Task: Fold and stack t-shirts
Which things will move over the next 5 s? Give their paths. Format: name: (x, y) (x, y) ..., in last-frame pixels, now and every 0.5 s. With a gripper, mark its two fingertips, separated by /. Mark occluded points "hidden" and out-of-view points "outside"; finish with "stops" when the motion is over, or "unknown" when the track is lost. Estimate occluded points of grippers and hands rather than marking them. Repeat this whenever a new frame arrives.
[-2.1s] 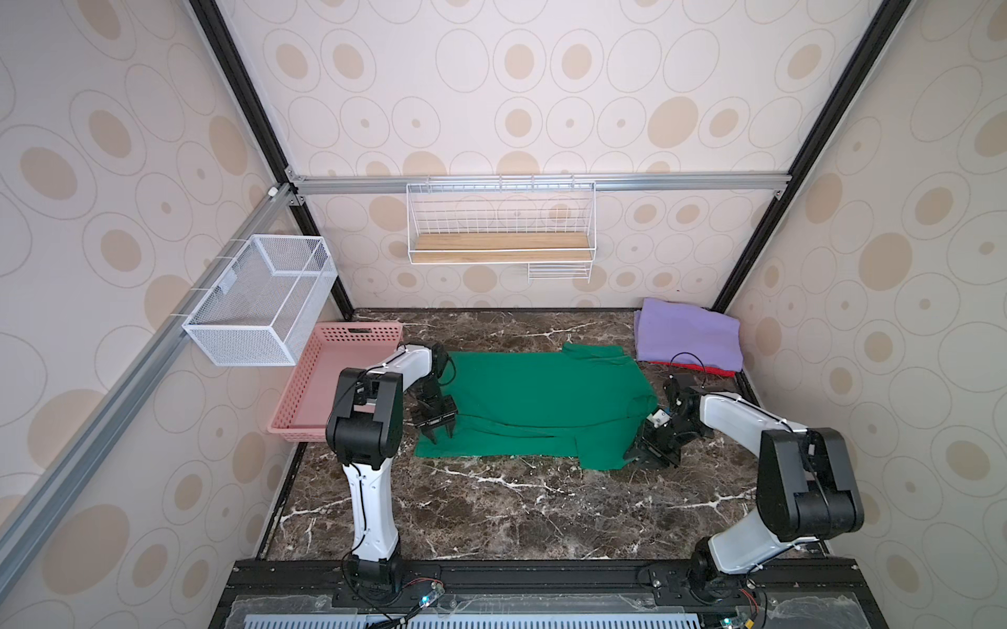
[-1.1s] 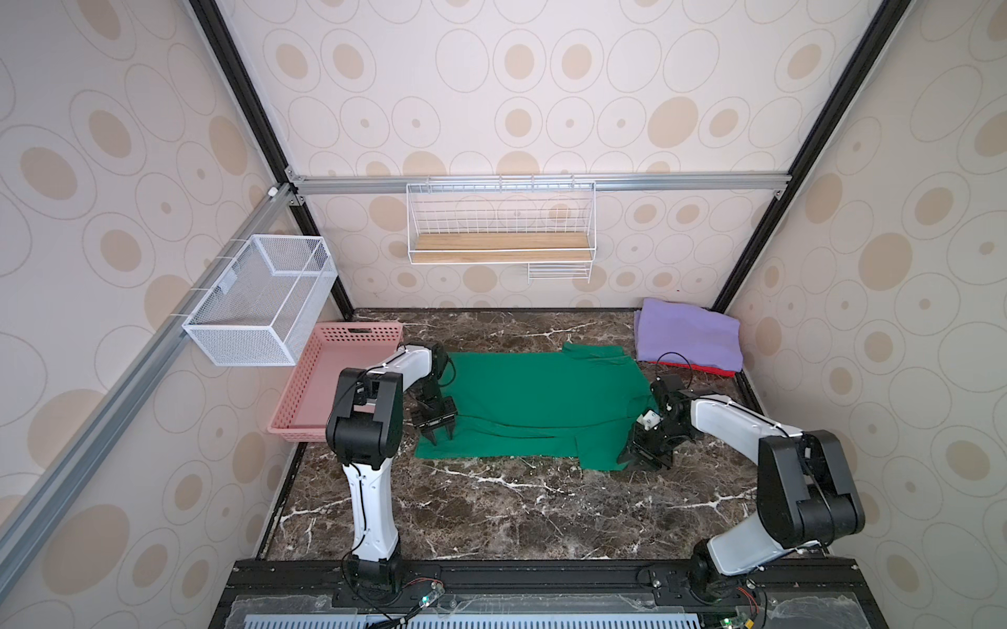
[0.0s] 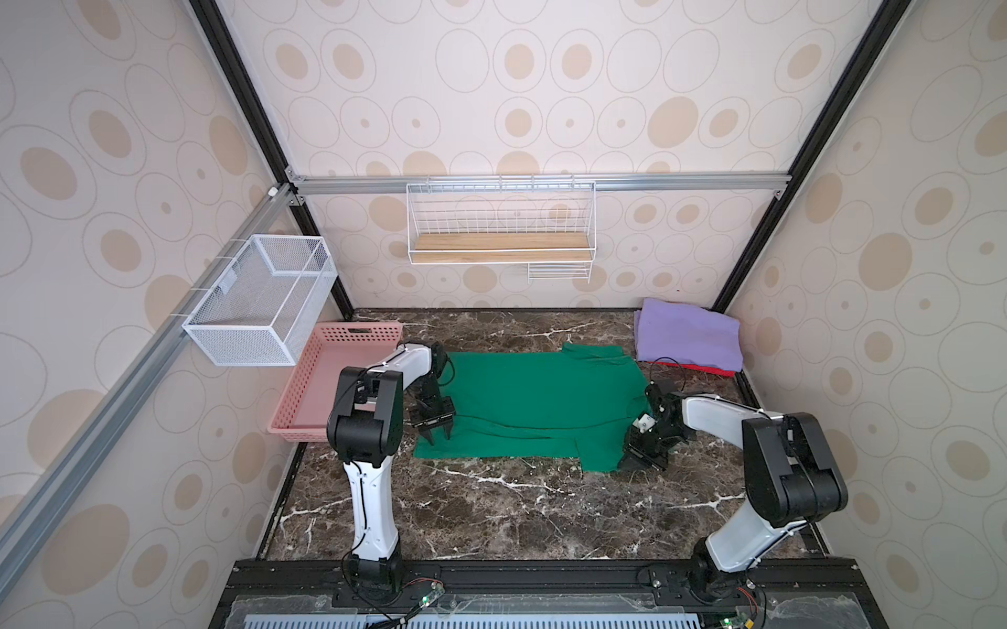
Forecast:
robot's right gripper: (620, 467)/(621, 468) (622, 452)/(623, 453) (616, 429)/(617, 429) (612, 413)/(613, 413) (609, 400)/(612, 403) (615, 384)/(621, 388) (628, 409)/(634, 413) (631, 408)/(637, 412) (630, 404)/(632, 406) (629, 389)/(629, 390) (622, 375)/(627, 379)

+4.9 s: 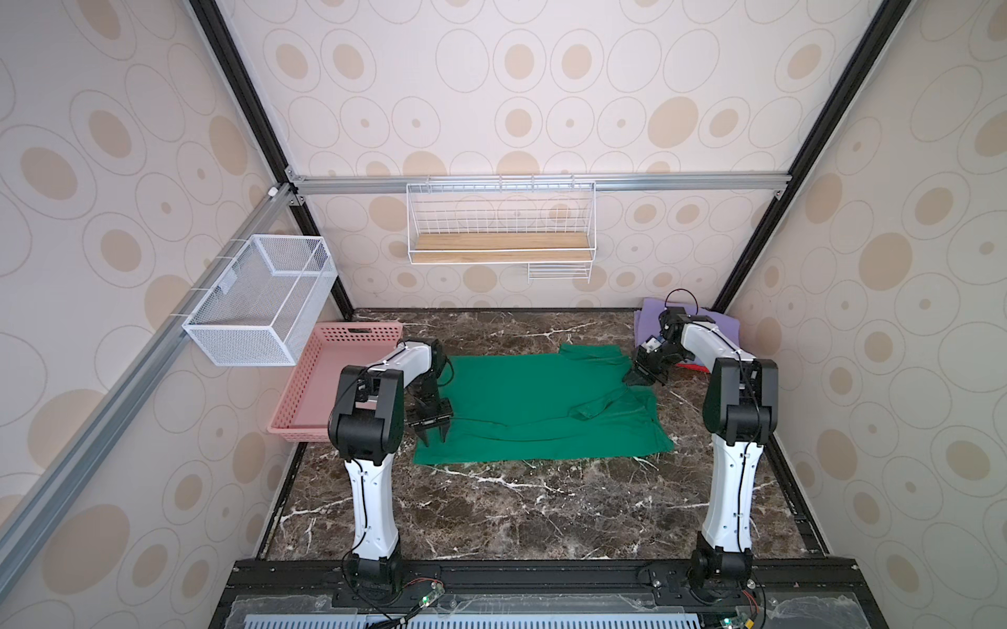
robot's left gripper: (428, 445)/(442, 441) (434, 443)/(448, 439) (441, 447)/(456, 443) (439, 448)/(454, 444) (437, 453)/(452, 449) (434, 460)/(450, 456) (429, 469)/(445, 464) (426, 467)/(442, 463) (447, 448)/(462, 444) (448, 458)/(463, 454) (438, 486)/(453, 481)
robot's right gripper: (623, 380)/(627, 383) (623, 387)/(628, 391) (586, 418)/(591, 421) (579, 400)/(584, 403) (590, 384)/(595, 386) (597, 415)/(602, 418) (591, 374)/(596, 376) (604, 364)/(609, 366) (630, 418)/(636, 421) (642, 424)/(647, 428) (646, 445)/(652, 449)

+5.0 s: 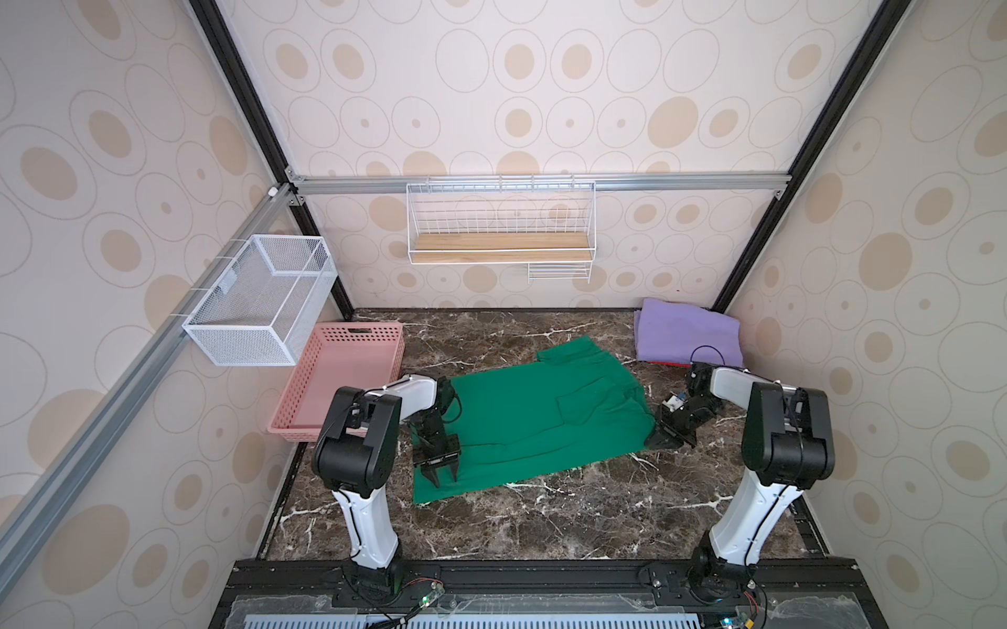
robot's left gripper: (438, 486)/(454, 481) (443, 438)/(459, 432) (459, 433)/(473, 428) (434, 471)/(451, 467) (448, 432)/(464, 427) (455, 477)/(472, 473) (452, 464)/(469, 462) (481, 378)/(497, 373) (502, 375)/(515, 366) (496, 380)/(509, 371) (497, 381)/(510, 372)
robot's right gripper: (646, 445)/(652, 449) (648, 394)/(653, 397) (640, 415)/(645, 418) (659, 468)/(666, 471) (649, 446)/(655, 450) (649, 489)/(655, 493) (657, 488)/(662, 492) (639, 406)/(647, 412) (612, 344)/(618, 351) (619, 369)/(626, 376) (619, 367)/(626, 374)

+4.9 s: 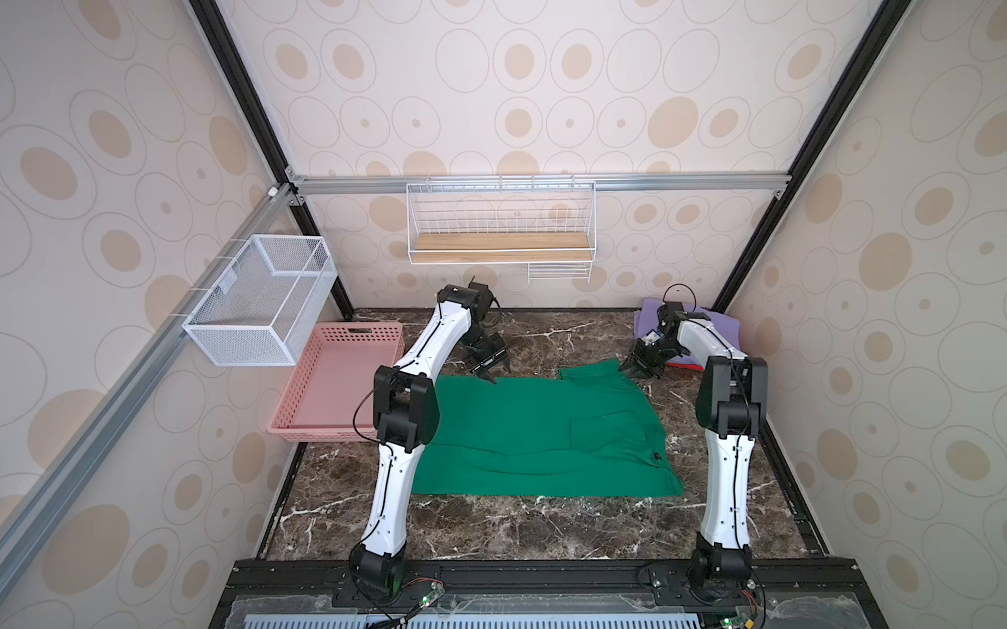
robot's left gripper: (497, 381)/(510, 372) (498, 382)/(512, 373) (498, 382)/(512, 373) (498, 382)/(512, 373) (498, 382)/(512, 373) (498, 382)/(512, 373) (498, 382)/(512, 372) (497, 381)/(511, 372) (467, 370)/(477, 358) (453, 373)/(460, 361) (447, 377)/(453, 367)

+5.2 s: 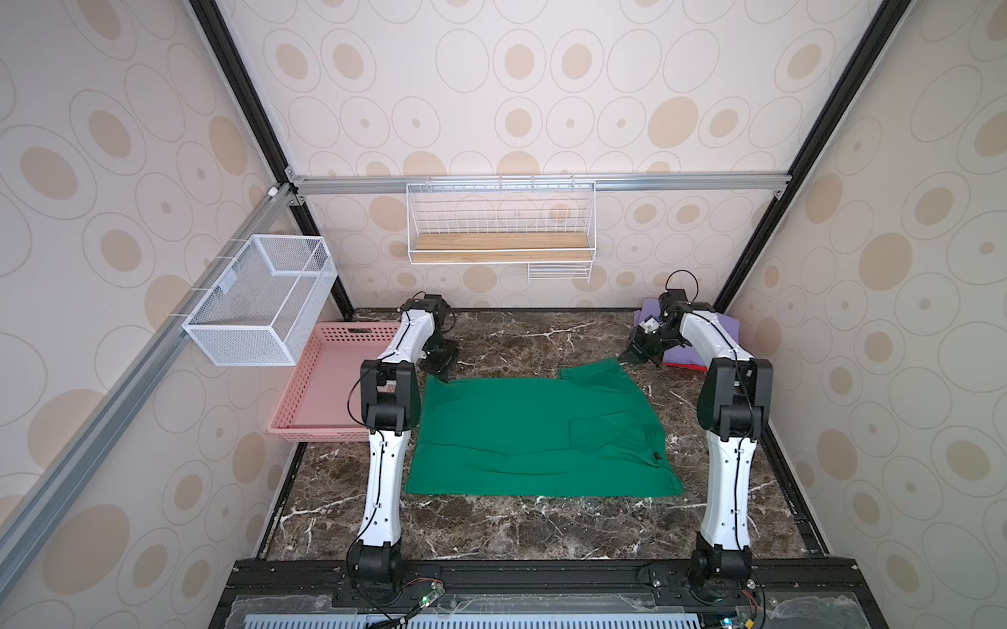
robot's left gripper: (445, 380)/(452, 369) (444, 382)/(452, 371) (451, 381)/(452, 380) (450, 379)/(450, 379) (450, 371)/(450, 370) (445, 391)/(446, 390) (442, 398)/(443, 398) (443, 407)/(444, 407) (445, 414)/(445, 413) stops
robot's right gripper: (619, 359)/(620, 359) (620, 356)/(620, 357) (620, 357)/(620, 357) (623, 356)/(623, 357) (623, 357)/(623, 358) (629, 360)/(630, 361) (634, 371)/(635, 372) (638, 376)/(638, 377) (642, 389)/(643, 390) (644, 394)/(645, 395) (649, 401)/(649, 401)

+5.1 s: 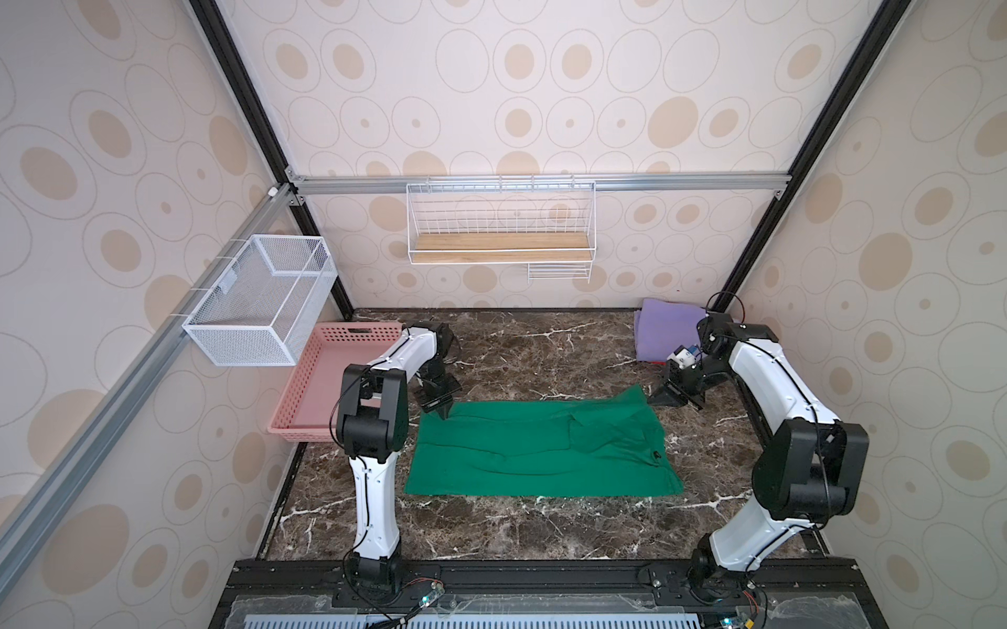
robot's left gripper: (444, 418)/(445, 417) (442, 431)/(443, 431) (442, 434)/(443, 434) (442, 435)/(443, 435) (442, 439)/(443, 439) (435, 436)/(443, 433) (440, 403)/(447, 400) (438, 427)/(446, 425) (429, 441)/(437, 439) (437, 433)/(444, 431) (436, 437)/(444, 435)
robot's right gripper: (650, 402)/(650, 402) (653, 418)/(653, 419) (652, 426)/(652, 426) (652, 427)/(652, 427) (651, 426)/(652, 427) (651, 425)/(651, 425) (651, 425)/(651, 425) (650, 425)/(651, 425) (648, 425)/(649, 425) (647, 444)/(647, 444) (651, 460)/(656, 463)

